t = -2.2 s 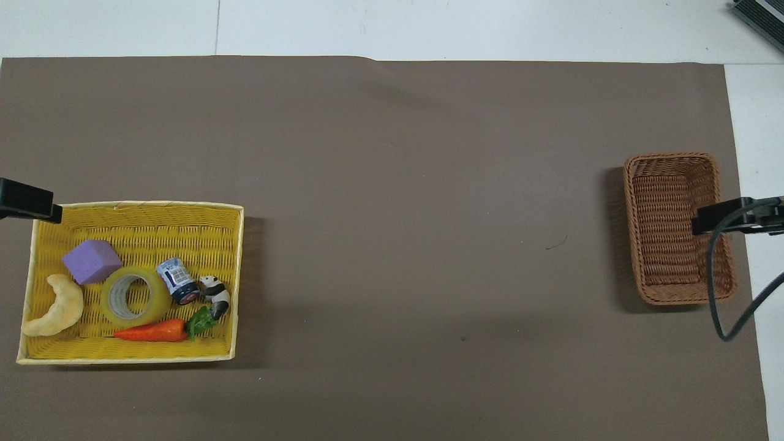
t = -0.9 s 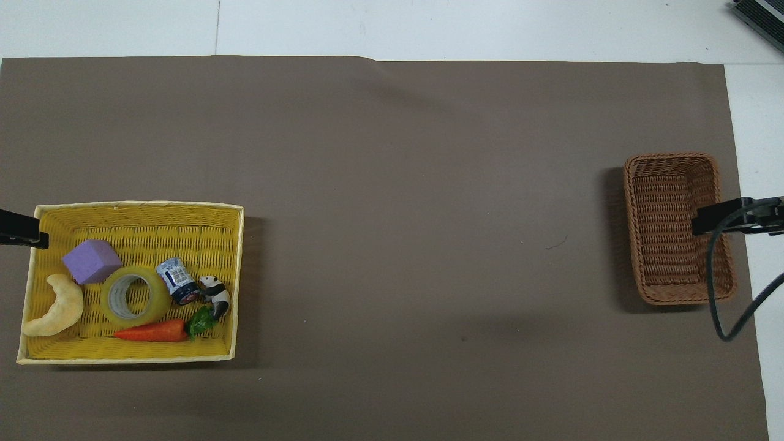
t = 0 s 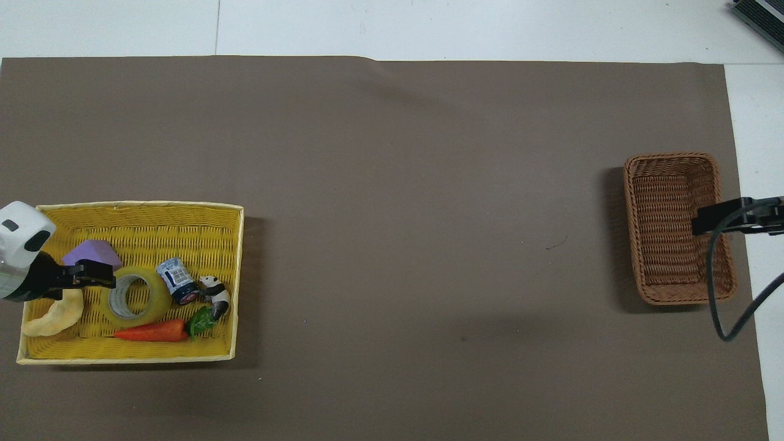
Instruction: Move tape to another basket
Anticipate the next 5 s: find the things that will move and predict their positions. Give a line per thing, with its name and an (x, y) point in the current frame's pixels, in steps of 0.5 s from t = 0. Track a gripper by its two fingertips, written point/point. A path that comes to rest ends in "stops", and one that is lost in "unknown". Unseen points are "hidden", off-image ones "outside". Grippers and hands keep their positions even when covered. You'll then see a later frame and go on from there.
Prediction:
yellow tape roll: (135, 296) (135, 297) (137, 298) (114, 286) (103, 244) (210, 210) (253, 216) (337, 224) (432, 232) (452, 240) (454, 249)
robot's left gripper: (108, 280)/(56, 291) (129, 304)/(97, 312) (125, 309)/(114, 312) (95, 290)/(83, 293) (83, 252)/(69, 254) (193, 220)/(180, 224) (306, 234)/(294, 237) (376, 232)/(364, 236) (429, 244)/(417, 249) (435, 245)/(423, 248) (434, 251)/(422, 253)
robot's right gripper: (777, 225)/(704, 225) (777, 225)/(704, 225) (777, 225)/(704, 225) (777, 225)/(704, 225) (777, 225)/(704, 225) (777, 225)/(704, 225) (777, 225)/(704, 225) (777, 225)/(704, 225) (777, 225)/(704, 225) (778, 226)/(704, 225) (698, 206)/(634, 209)

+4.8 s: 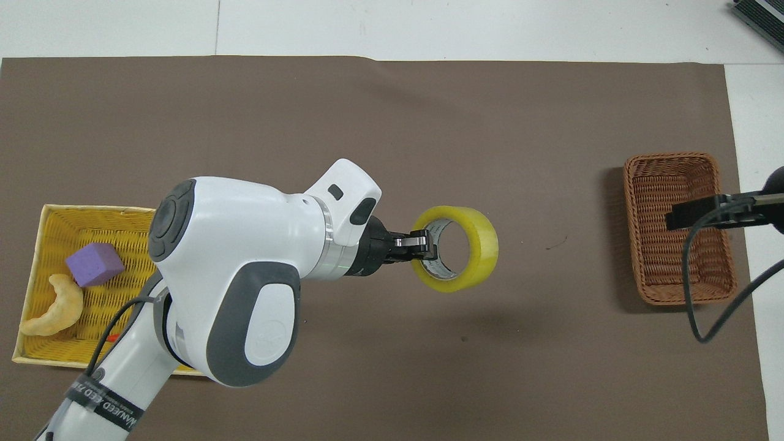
yellow tape roll: (454, 249) (453, 250) (453, 250) (453, 250) (453, 250) (461, 249) (469, 248) (487, 256) (532, 243) (625, 227) (662, 226)
robot's left gripper: (435, 250)/(423, 252) (434, 252)/(422, 254) (434, 252)/(422, 254) (434, 252)/(422, 254) (436, 252)/(424, 254) (444, 250)/(424, 254) (425, 230)/(376, 249) (310, 221)/(259, 237) (202, 208)/(145, 223) (98, 213)/(28, 217) (68, 224)/outside
robot's right gripper: (743, 216)/(673, 219) (581, 207)/(527, 199) (534, 216)/(489, 202) (507, 238)/(463, 225) (499, 251)/(457, 242) (488, 253)/(464, 248) (482, 252)/(481, 251) (510, 259)/(509, 258) (594, 238)/(593, 238) (661, 228)/(660, 228) (679, 232)/(678, 232)

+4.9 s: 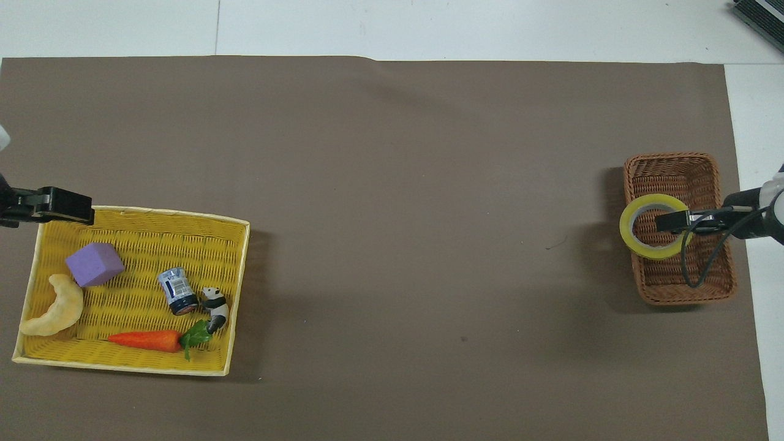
yellow tape roll: (657, 225) (685, 227) (692, 228) (689, 231) (684, 229) stops
robot's right gripper: (676, 233)/(676, 233) (696, 226)/(695, 226) (700, 229)/(700, 229) (704, 228)/(690, 230) (727, 182)/(685, 186) (711, 167)/(659, 163) (708, 200)/(645, 190) outside/(721, 242) outside/(725, 249) outside/(723, 249) outside/(740, 235)

